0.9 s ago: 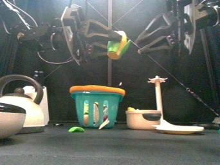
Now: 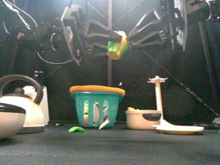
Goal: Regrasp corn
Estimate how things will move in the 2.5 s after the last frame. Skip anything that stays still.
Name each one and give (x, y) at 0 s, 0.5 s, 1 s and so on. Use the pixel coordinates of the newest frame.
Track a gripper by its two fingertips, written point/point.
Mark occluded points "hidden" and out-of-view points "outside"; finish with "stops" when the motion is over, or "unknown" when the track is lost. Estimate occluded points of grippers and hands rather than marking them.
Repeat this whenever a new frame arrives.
yellow toy corn cob: (118, 45) (118, 52) (118, 53) (118, 53) (119, 49) (120, 45)
green toy corn husk leaf: (124, 50) (123, 56) (125, 57) (125, 58) (129, 92) (133, 122)
left gripper: (122, 38)/(113, 53) (123, 45)/(113, 58) (123, 46)/(114, 58) (124, 46)/(114, 59) (125, 41)/(115, 55) (125, 37)/(115, 51)
right gripper: (126, 39)/(130, 47) (127, 48)/(129, 51) (126, 48)/(130, 55) (127, 51)/(131, 56) (128, 58)/(131, 61) (129, 63)/(131, 66)

